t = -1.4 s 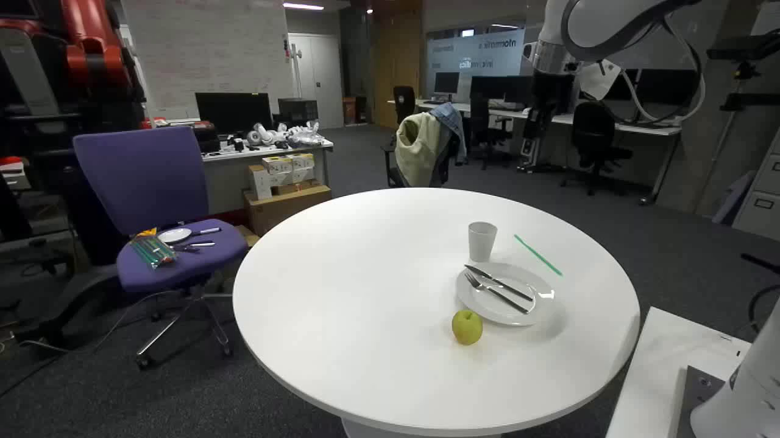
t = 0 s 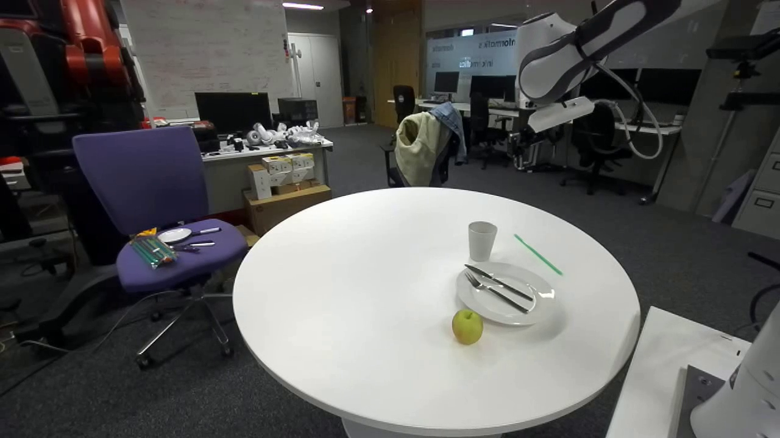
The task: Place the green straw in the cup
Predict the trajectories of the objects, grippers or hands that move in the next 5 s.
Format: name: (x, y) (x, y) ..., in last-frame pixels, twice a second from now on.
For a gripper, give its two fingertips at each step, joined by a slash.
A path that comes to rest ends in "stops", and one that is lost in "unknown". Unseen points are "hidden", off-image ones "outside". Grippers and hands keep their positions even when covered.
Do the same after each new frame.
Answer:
gripper: (549, 157)/(521, 168) (541, 173)/(514, 183) (541, 174)/(514, 184) (545, 189)/(519, 198) (549, 208)/(524, 214) (550, 219)/(525, 224) (550, 220)/(525, 225) (550, 231)/(526, 237) (553, 241)/(529, 247) (557, 246)/(533, 252) (552, 250)/(535, 252)

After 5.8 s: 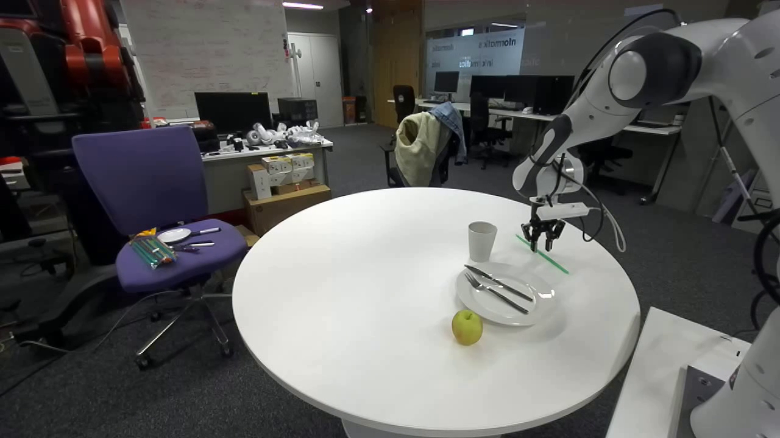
green straw: (542, 254) (542, 254) (542, 254) (539, 251) (526, 219) (512, 188) (499, 175) (487, 170) (484, 196) (485, 208) (482, 214)
gripper: (548, 250)/(536, 252) (548, 251)/(535, 253) (545, 250)/(536, 252) (539, 249)/(539, 249) (525, 217)/(525, 217) (512, 188)/(511, 188) (497, 168)/(497, 168) (485, 168)/(485, 168) (484, 197)/(484, 197) (485, 207)/(485, 207) (494, 209)/(482, 210)

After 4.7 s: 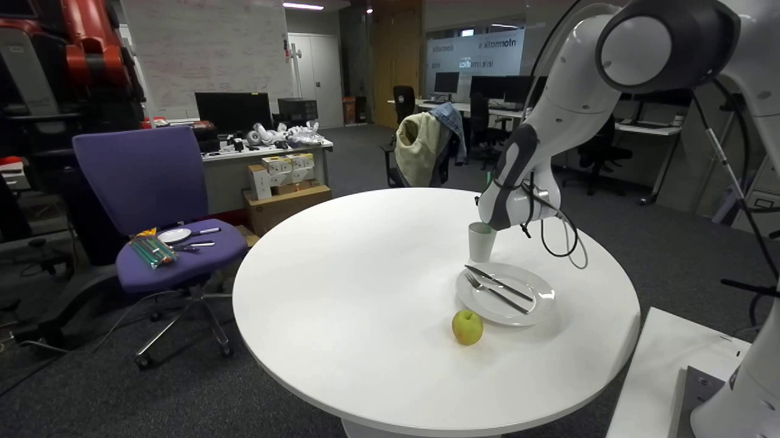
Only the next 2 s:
gripper: (489, 209)/(485, 210) (497, 204)/(478, 206) (504, 189)/(477, 189) (530, 203)/(502, 205) (576, 215)/(549, 227)

